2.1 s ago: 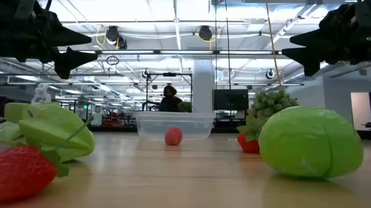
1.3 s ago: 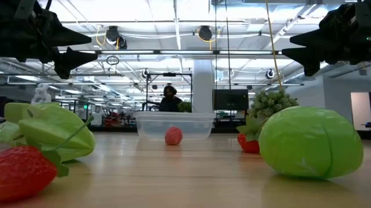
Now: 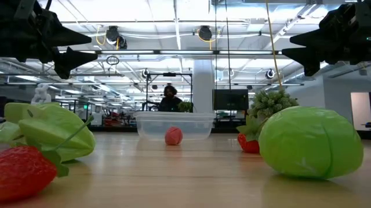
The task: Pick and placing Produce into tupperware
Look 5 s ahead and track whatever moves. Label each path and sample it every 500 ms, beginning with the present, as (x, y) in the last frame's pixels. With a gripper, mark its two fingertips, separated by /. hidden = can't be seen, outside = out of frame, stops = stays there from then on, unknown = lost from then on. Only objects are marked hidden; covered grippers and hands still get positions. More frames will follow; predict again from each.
robot's left gripper: (98, 56)/(91, 40) (98, 55)/(91, 39) (98, 48)/(91, 31) outside outside (72, 11)/(75, 1) (70, 17)/(74, 10) (72, 18)/(77, 12) stops
robot's right gripper: (289, 47)/(282, 57) (289, 47)/(282, 57) (291, 21)/(283, 33) outside outside outside/(269, 7) (309, 27)/(311, 37) (333, 65)/(335, 70) (309, 74)/(311, 82) (302, 71)/(306, 79) (309, 71)/(316, 81)

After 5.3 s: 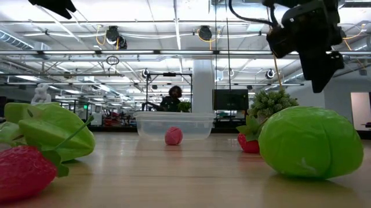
robot's right gripper: (308, 77)/(317, 90) (327, 98)/(335, 109) (315, 98)/(324, 109) (318, 106)/(326, 116) (314, 117)/(322, 128) (313, 117)/(320, 128) (311, 117)/(316, 126) (309, 117)/(315, 126) (301, 112)/(306, 122) (292, 98)/(298, 110) (292, 95)/(296, 108)

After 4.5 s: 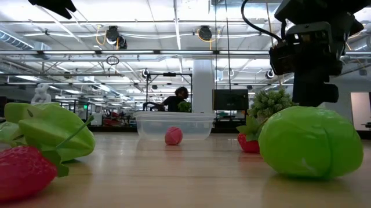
robot's left gripper: (72, 19)/(77, 12) (75, 20)/(79, 14) (77, 21)/(81, 16) (77, 21)/(81, 16) (77, 21)/(81, 16) (77, 21)/(81, 16) (77, 21)/(81, 16) (77, 21)/(80, 16) (78, 21)/(82, 15) (81, 24)/(85, 19) (85, 27)/(88, 24)
robot's right gripper: (292, 98)/(298, 110) (292, 95)/(296, 108) (277, 64)/(274, 81) (257, 35)/(257, 58) (257, 34)/(258, 62) (255, 28)/(257, 64) (261, 21)/(258, 59) outside/(260, 32) (274, 11)/(262, 34) (290, 88)/(278, 94) (295, 83)/(283, 92)

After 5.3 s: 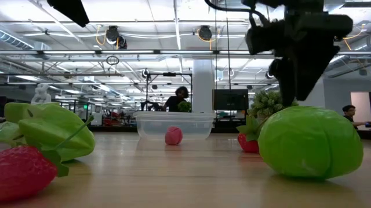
brown kiwi: hidden hidden hidden hidden hidden hidden hidden hidden (268, 108) (226, 86) (181, 66)
robot's right gripper: (298, 100)/(287, 106) (305, 121)/(292, 124) (304, 125)/(291, 127) (300, 124)/(288, 127) (302, 126)/(290, 129) (307, 133)/(297, 134) (303, 133)/(295, 134) (297, 132)/(291, 133) (271, 110)/(266, 114) (213, 67)/(212, 74) (178, 70)/(179, 74)

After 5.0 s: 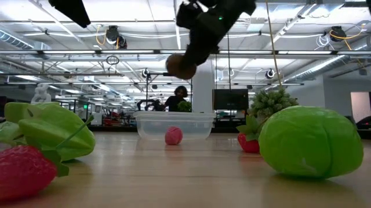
brown kiwi: (181, 66) (183, 92) (182, 101) (180, 110) (180, 118) (181, 123) stops
robot's left gripper: (86, 28)/(90, 25) (92, 32)/(95, 33) (90, 33)/(95, 36) (88, 36)/(93, 39) (88, 36)/(93, 40) (88, 36)/(93, 40) (88, 36)/(93, 40) (90, 37)/(95, 39) (90, 41)/(95, 38) (100, 45)/(99, 35) (73, 37)/(62, 15)
robot's right gripper: (178, 70)/(179, 74) (182, 97)/(183, 98) (183, 102)/(183, 103) (181, 117)/(181, 116) (181, 127)/(181, 126) (182, 124)/(183, 123) (177, 117)/(179, 116) (182, 73)/(183, 79) (197, 48)/(191, 64) (211, 72)/(205, 82) (219, 48)/(214, 60)

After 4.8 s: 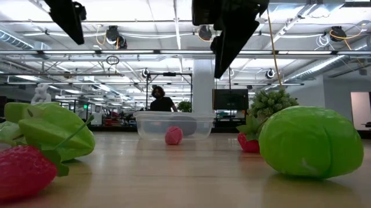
green starfruit: (49, 132) (49, 132) (49, 132) (49, 132) (49, 132) (48, 131) (46, 130) (43, 130) (48, 129) (55, 129) (59, 129)
robot's left gripper: (81, 44)/(73, 28) (64, 57)/(34, 34) (70, 71)/(22, 49) (64, 91)/(8, 71) (79, 91)/(32, 72) (68, 120)/(13, 106) (67, 134)/(10, 124) (68, 135)/(14, 126) (70, 133)/(27, 127) (75, 133)/(35, 127) (87, 125)/(55, 119)
robot's right gripper: (222, 65)/(217, 75) (214, 26)/(212, 41) (203, 16)/(204, 32) (203, 16)/(204, 31) (201, 14)/(202, 30) (200, 14)/(202, 30) (201, 27)/(202, 41) (197, 24)/(199, 39) (196, 23)/(198, 38) (194, 22)/(197, 37) (193, 20)/(195, 36)

